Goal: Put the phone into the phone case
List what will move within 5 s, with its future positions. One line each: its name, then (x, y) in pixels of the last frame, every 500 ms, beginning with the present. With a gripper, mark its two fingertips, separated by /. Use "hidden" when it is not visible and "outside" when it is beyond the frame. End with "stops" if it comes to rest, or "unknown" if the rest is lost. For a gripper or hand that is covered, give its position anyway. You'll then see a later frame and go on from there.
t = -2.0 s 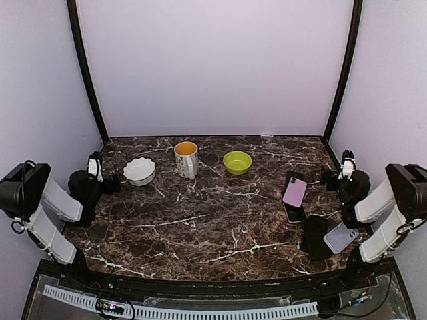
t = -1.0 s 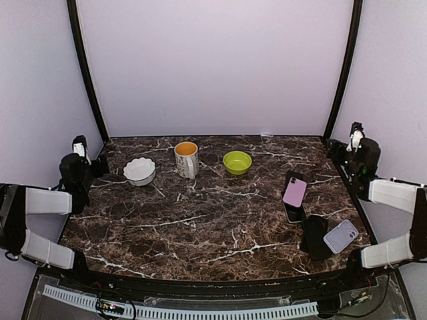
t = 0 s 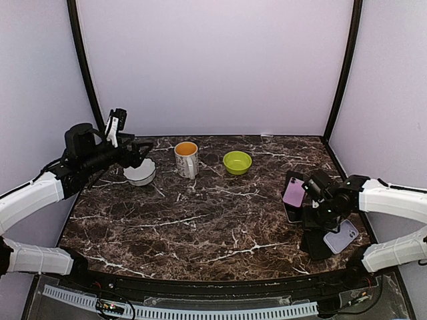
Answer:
black phone case: (317, 238) (317, 238) (308, 233) (280, 212) (253, 225) (251, 220) stops
lavender phone case: (341, 236) (341, 236) (334, 235) (331, 236) stops
left gripper: (147, 153)/(153, 144) (149, 156)/(156, 148) (150, 157)/(157, 149) (152, 158)/(158, 151) (154, 160)/(160, 153) (155, 161)/(161, 155) (156, 163)/(163, 157) (158, 164)/(164, 159) (160, 166)/(165, 161) stops
right gripper: (306, 227)/(323, 227) (302, 237)/(314, 239) (296, 228)/(302, 229) (269, 207)/(275, 207) (239, 224)/(246, 223) (236, 219)/(245, 218) (248, 216)/(259, 213) (262, 213)/(274, 208) (275, 210)/(288, 203) (278, 206)/(290, 199) (281, 202)/(291, 195)

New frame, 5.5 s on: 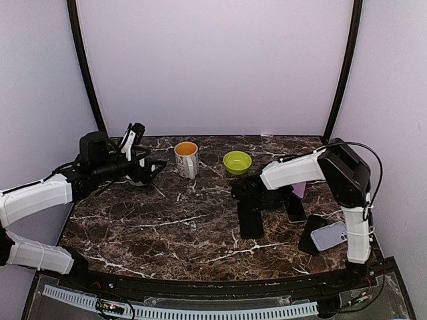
pink phone with black screen: (296, 185) (276, 166) (228, 136) (199, 125) (189, 127) (191, 133) (191, 148) (189, 157) (189, 158) (190, 158) (194, 163)
left gripper: (162, 167)/(167, 163) (164, 168)/(168, 165) (168, 160)/(170, 156) (165, 140)/(163, 133) (169, 130)/(163, 124) (174, 133)/(171, 129) (179, 146)/(177, 143) (181, 153)/(180, 150) (181, 154)/(180, 151) (182, 154)/(181, 151) (187, 156)/(185, 149)
right gripper: (284, 198)/(292, 191) (272, 177)/(279, 172) (242, 142)/(245, 138) (224, 131)/(226, 127) (218, 133)/(221, 127) (218, 140)/(224, 129) (223, 140)/(239, 127) (208, 161)/(211, 148) (194, 176)/(189, 162) (192, 174)/(188, 165) (194, 174)/(191, 168)

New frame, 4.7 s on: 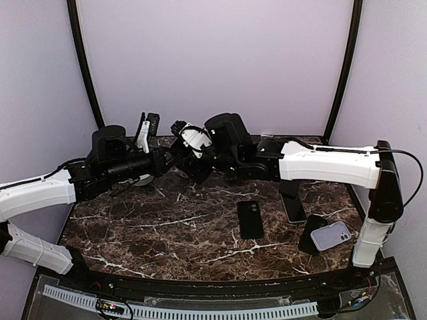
pink phone with black screen: (191, 159) (196, 165) (228, 187) (245, 202) (250, 213) (250, 216) stops
left gripper: (183, 154)/(181, 151) (189, 157)/(186, 149) (182, 156)/(183, 149) (174, 162)/(178, 152) (169, 168)/(175, 155) stops
right gripper: (192, 173)/(188, 165) (195, 175)/(192, 169) (219, 191)/(235, 188) (235, 203)/(257, 202) (239, 212)/(262, 211) (239, 216)/(262, 214) (238, 216)/(263, 215) (237, 218)/(265, 217) (235, 220)/(268, 218) (246, 213)/(265, 212) (255, 220)/(262, 219)

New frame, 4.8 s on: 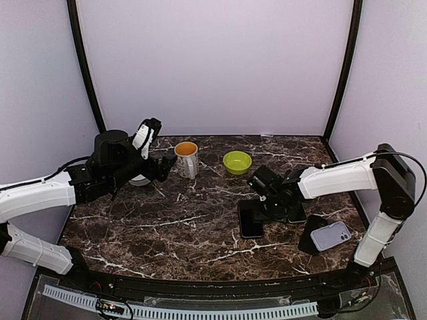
black phone case: (250, 219) (250, 219) (250, 219) (250, 219) (244, 212) (219, 181) (197, 159) (190, 151) (189, 174) (181, 193) (183, 193)
pink phone with black screen: (250, 219) (250, 219) (250, 219) (250, 219) (244, 211) (219, 181) (197, 159) (190, 151) (189, 174) (181, 193) (183, 193)
left gripper: (171, 167)/(177, 156) (171, 167)/(177, 156) (171, 167)/(177, 156) (172, 167)/(178, 157) (174, 167)/(179, 158) (183, 161)/(185, 156) (182, 147)/(185, 139) (185, 140)/(187, 136) (185, 162)/(183, 158) (175, 185)/(173, 181) (174, 189)/(173, 185)
right gripper: (256, 219)/(263, 218) (254, 222)/(261, 221) (240, 223)/(271, 221) (237, 229)/(269, 227) (232, 224)/(259, 221) (213, 199)/(232, 194) (191, 180)/(211, 176) (185, 173)/(205, 169) (187, 183)/(211, 179) (193, 195)/(199, 175) (190, 190)/(194, 180)

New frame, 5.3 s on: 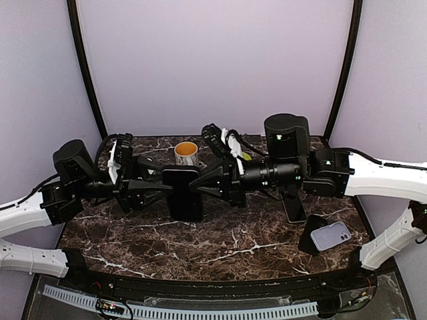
black phone case: (183, 193) (182, 194) (183, 196) (183, 200) (190, 198) (194, 192) (194, 191) (189, 186) (183, 173) (204, 163) (228, 171)
pink phone with black screen: (183, 193) (182, 194) (183, 196) (183, 200) (190, 198) (194, 192) (194, 191) (189, 186) (183, 173) (204, 163) (228, 171)
left gripper: (173, 191)/(172, 187) (178, 194)/(177, 191) (181, 196)/(180, 193) (180, 199)/(179, 196) (182, 200)/(180, 196) (183, 198)/(180, 191) (184, 198)/(180, 190) (180, 196)/(179, 192) (175, 185)/(174, 181) (181, 167)/(167, 156) (189, 165)/(171, 151)
right gripper: (189, 187)/(191, 183) (181, 176)/(186, 160) (171, 174)/(177, 145) (171, 194)/(173, 180) (176, 190)/(180, 181) (179, 184)/(183, 176) (178, 183)/(183, 175) (193, 193)/(207, 167) (189, 182)/(194, 172) (209, 169)/(210, 165) (232, 172)/(234, 169)

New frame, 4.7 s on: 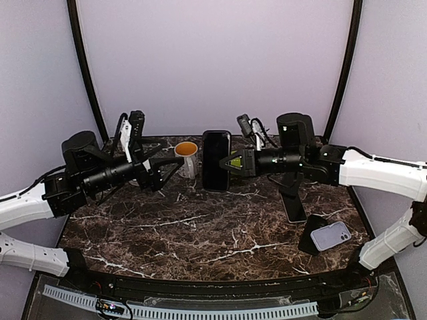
black phone case: (216, 161) (233, 176) (237, 203) (239, 221) (242, 233) stops
pink phone with black screen: (216, 161) (233, 176) (237, 203) (239, 221) (242, 233) stops
left gripper: (184, 161)/(164, 146) (191, 167)/(175, 154) (188, 166)/(173, 155) stops
right gripper: (220, 165)/(221, 161) (239, 176)/(241, 173) (242, 202)/(244, 196) (249, 216)/(251, 207) (246, 223)/(250, 218) (224, 249)/(231, 247) (221, 258)/(229, 256) (212, 244)/(221, 241) (284, 236)/(292, 234) (330, 238)/(338, 234) (328, 241)/(337, 238)

